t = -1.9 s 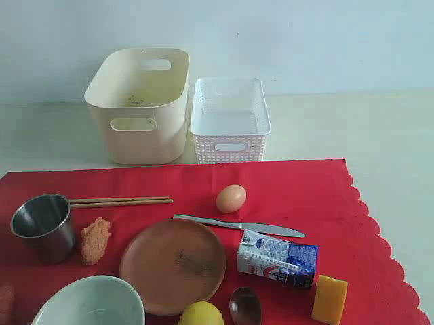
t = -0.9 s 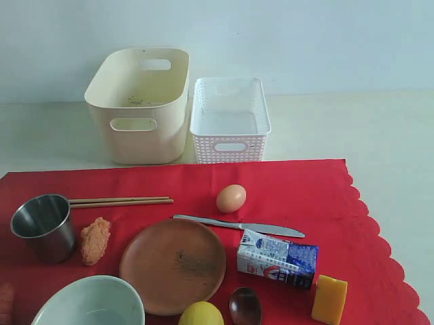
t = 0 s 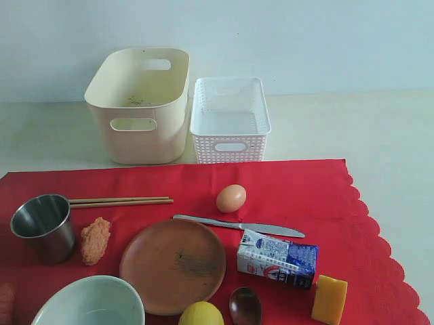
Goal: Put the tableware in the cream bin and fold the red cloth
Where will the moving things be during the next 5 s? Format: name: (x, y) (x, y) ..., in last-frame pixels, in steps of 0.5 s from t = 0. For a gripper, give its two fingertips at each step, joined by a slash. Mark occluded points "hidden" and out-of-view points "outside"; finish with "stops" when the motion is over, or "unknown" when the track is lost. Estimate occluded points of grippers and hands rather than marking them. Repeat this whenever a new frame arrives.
robot's right gripper: outside outside outside outside outside outside outside (338, 93)/(348, 90) (285, 163)/(307, 149) (278, 207)/(303, 171) (276, 247)/(287, 205)

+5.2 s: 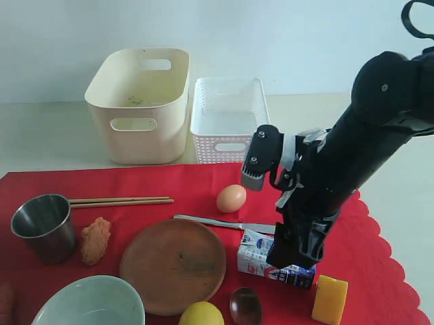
blue and white milk carton: (277, 259) (276, 259) (272, 250) (252, 190) (229, 98) (232, 71) (231, 93) (229, 115) (229, 133) stops
robot's right gripper: (272, 262)/(281, 214) (274, 284)/(283, 235) (274, 282)/(283, 251) (247, 216)/(263, 190) (211, 97)/(238, 82) (218, 86)/(242, 80) (217, 124)/(238, 119) (214, 126)/(241, 119) (204, 98)/(234, 93) (229, 71)/(260, 64) (254, 39)/(291, 31)

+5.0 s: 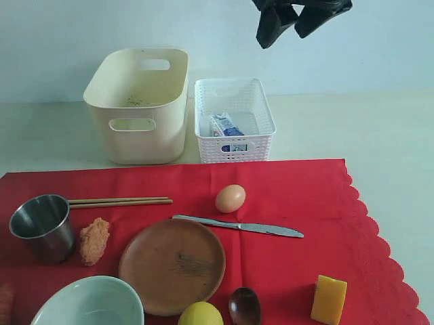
brown egg: (231, 198) (231, 198) (231, 198) (231, 198) (231, 198) (231, 198) (228, 186) (220, 158) (222, 129) (225, 99) (227, 69)
robot's right gripper: (258, 43)/(295, 34) (252, 113)/(269, 92) (249, 182)/(243, 153) (236, 196)/(225, 164) (234, 211)/(224, 180) (235, 214)/(227, 187) (236, 213)/(228, 187) (226, 179)/(221, 151) (214, 121)/(213, 88) (213, 56)/(230, 31) (219, 75)/(240, 66)

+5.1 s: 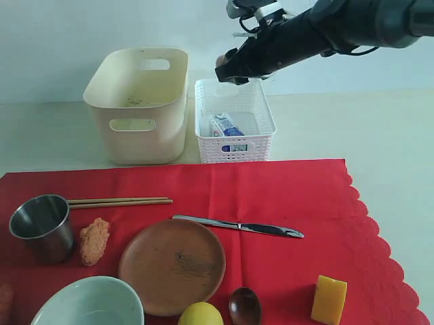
brown egg: (228, 65) (231, 77) (234, 90) (237, 101) (238, 108) (239, 116) (238, 118) stops
robot's right gripper: (217, 78)/(239, 70) (221, 106)/(240, 96) (226, 106)/(245, 95) (228, 111)/(247, 101) (223, 114)/(249, 101) (217, 77)/(244, 64) (234, 68)/(264, 59) (264, 89)/(294, 80) (318, 143)/(352, 129) (356, 234)/(392, 218) (338, 265)/(377, 250)

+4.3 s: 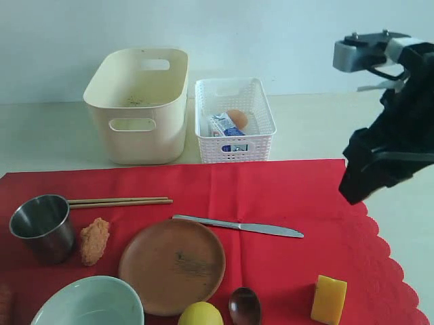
yellow cheese wedge: (330, 299) (330, 299) (330, 299) (330, 299) (323, 301) (329, 287) (310, 229) (282, 139) (273, 108) (265, 114) (256, 121)
robot's right gripper: (343, 193)/(379, 178) (365, 274)/(401, 252) (323, 271)/(384, 262) (294, 298)/(356, 290) (300, 302)/(332, 299) (309, 290)/(337, 281) (294, 233)/(320, 221) (266, 126)/(293, 118) (255, 106)/(277, 100) (234, 108)/(252, 101) (242, 125)/(259, 115)

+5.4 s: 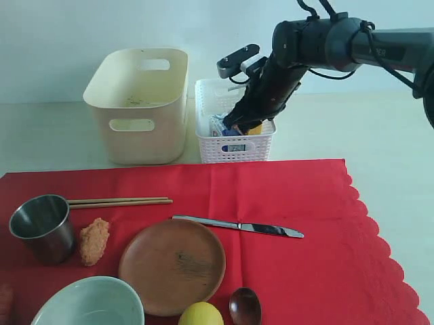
robot's right gripper: (241, 129)/(257, 120) (235, 114)/(263, 98) (231, 94)/(264, 81) (224, 83)/(259, 74) (237, 101)/(275, 89) (260, 115)/(301, 100) (233, 224)/(272, 188) (206, 309)/(250, 258) outside/(242, 310) outside/(228, 315) outside

